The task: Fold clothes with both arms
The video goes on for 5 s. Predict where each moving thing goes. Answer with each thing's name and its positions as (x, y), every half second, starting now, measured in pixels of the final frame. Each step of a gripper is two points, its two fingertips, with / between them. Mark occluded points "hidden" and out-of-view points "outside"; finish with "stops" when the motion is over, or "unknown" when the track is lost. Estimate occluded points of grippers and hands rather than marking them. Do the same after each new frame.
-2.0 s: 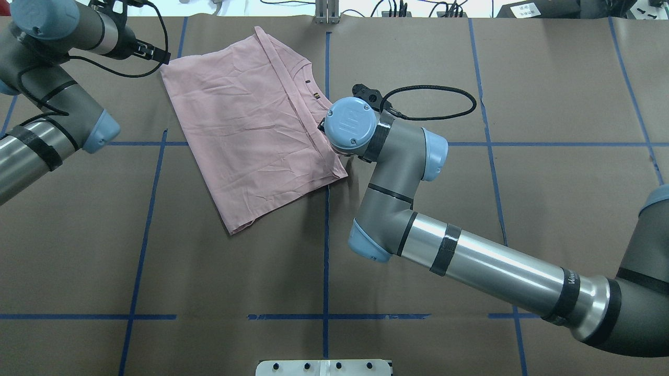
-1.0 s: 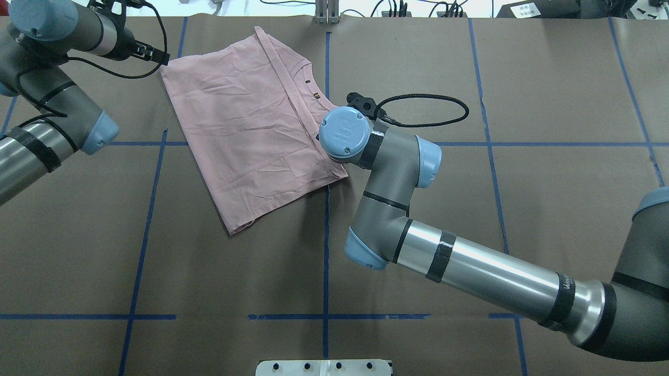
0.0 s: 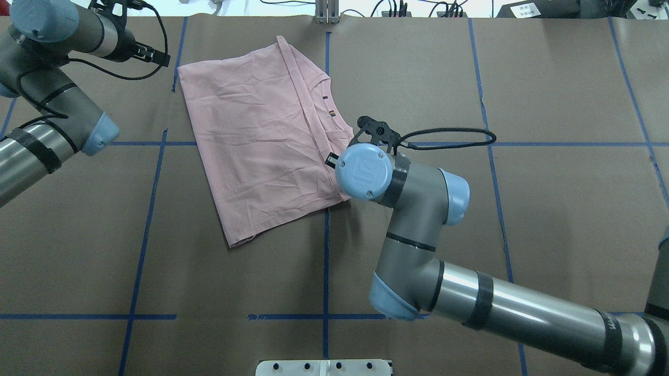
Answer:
pink shirt: (266, 141) (320, 203) (323, 208) stops
robot's left gripper: (135, 51)/(169, 63) (137, 51)/(170, 63) (143, 51)/(177, 62) (147, 66)/(180, 77) (141, 123)/(174, 128) (152, 201)/(186, 200) (202, 248)/(233, 240) (235, 292)/(261, 282) (244, 303)/(268, 295) (247, 307)/(269, 300) (248, 308)/(269, 301)
robot's right gripper: (360, 209)/(360, 209) (391, 264)/(391, 264) (391, 268)/(400, 271) (371, 262)/(411, 272) (382, 252)/(422, 263) (393, 233)/(431, 245) stops

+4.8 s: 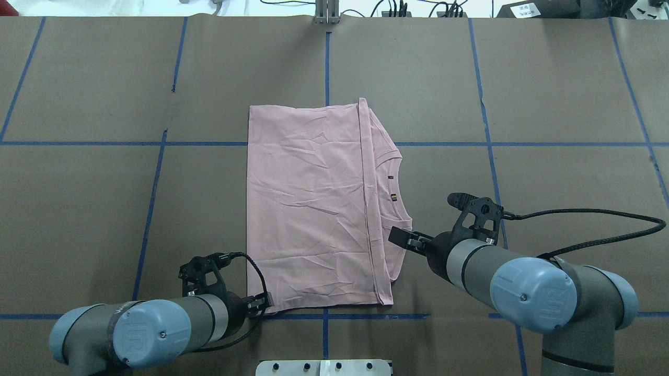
robot's left gripper: (247, 308)/(269, 301) (252, 307)/(265, 303) (259, 306)/(260, 305) (260, 305)/(260, 305) (261, 306)/(262, 306) (261, 306)/(262, 306) (262, 306)/(262, 306) (262, 306)/(262, 306) (263, 305)/(264, 305) (264, 305)/(265, 305) (259, 309)/(259, 309)
robot's right gripper: (395, 232)/(433, 244) (396, 232)/(434, 244) (396, 233)/(434, 245) (380, 246)/(413, 258) (374, 258)/(403, 266) (372, 270)/(401, 276) (374, 275)/(399, 280) (376, 275)/(399, 280) (382, 276)/(394, 279) (387, 277)/(388, 277) (391, 278)/(392, 279)

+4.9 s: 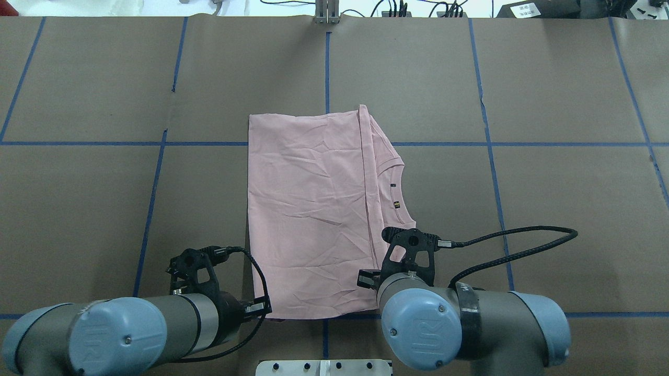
pink shirt: (325, 215) (332, 255) (334, 240) (336, 230) (337, 222) (337, 219) stops
robot's left gripper: (260, 307)/(261, 307) (249, 322)/(250, 322) (264, 256)/(265, 256) (266, 198)/(267, 198) (267, 180)/(268, 180) (266, 179)/(268, 179) (238, 170)/(273, 171) (231, 168)/(269, 170) stops
robot's right gripper: (389, 277)/(390, 277) (410, 298)/(412, 298) (402, 258)/(403, 258) (394, 206)/(395, 206) (383, 180)/(385, 180) (377, 173)/(381, 174) (351, 173)/(386, 176) (335, 212)/(375, 208) (345, 208)/(382, 203) (354, 164)/(390, 159) (375, 112)/(412, 108)

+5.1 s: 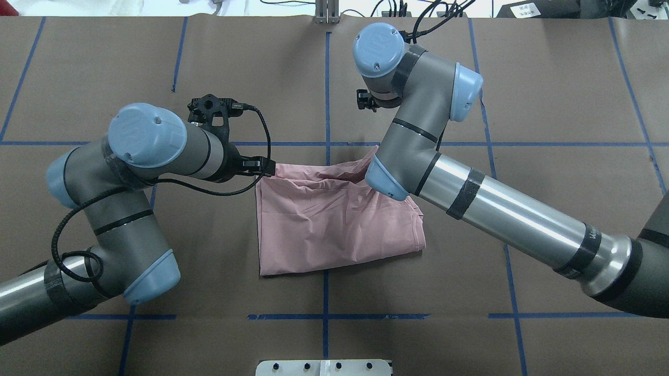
pink shirt: (337, 215) (337, 215) (337, 215) (337, 215) (337, 215) (337, 215) (337, 215) (337, 215) (341, 211) (346, 207) (347, 206)
robot's left gripper: (231, 171)/(269, 173) (252, 203)/(290, 202) (256, 204)/(293, 203) (233, 163)/(269, 164) (205, 115)/(242, 122) (196, 106)/(232, 114) (196, 105)/(233, 113) (196, 106)/(233, 113) (196, 106)/(233, 113) (196, 109)/(233, 114) (230, 141)/(266, 139)
robot's right gripper: (376, 109)/(413, 106) (373, 105)/(412, 102) (376, 106)/(415, 104) (376, 109)/(415, 106) (356, 129)/(395, 127) (355, 168)/(382, 168) (364, 178)/(379, 178) (368, 179)/(376, 179) (380, 170)/(380, 170) (380, 159)/(388, 159) (364, 133)/(401, 133)

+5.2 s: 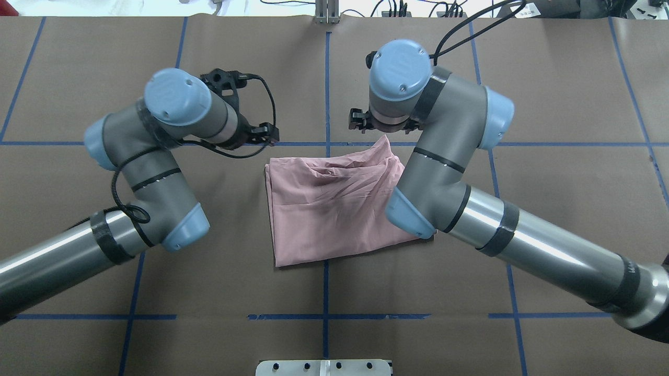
pink shirt: (347, 206) (347, 206) (347, 206) (345, 204) (341, 201) (337, 198) stops
robot's left gripper: (251, 154)/(287, 148) (282, 161)/(305, 153) (287, 169)/(309, 162) (296, 168)/(297, 167) (282, 160)/(283, 160) (266, 153)/(282, 151) (217, 136)/(257, 138) (103, 93)/(148, 110) outside outside outside
robot's right gripper: (370, 124)/(411, 124) (378, 122)/(419, 122) (383, 124)/(423, 124) (383, 124)/(423, 124) (384, 124)/(424, 124) (385, 126)/(425, 126) (408, 115)/(450, 112) (545, 84)/(590, 68) outside outside outside

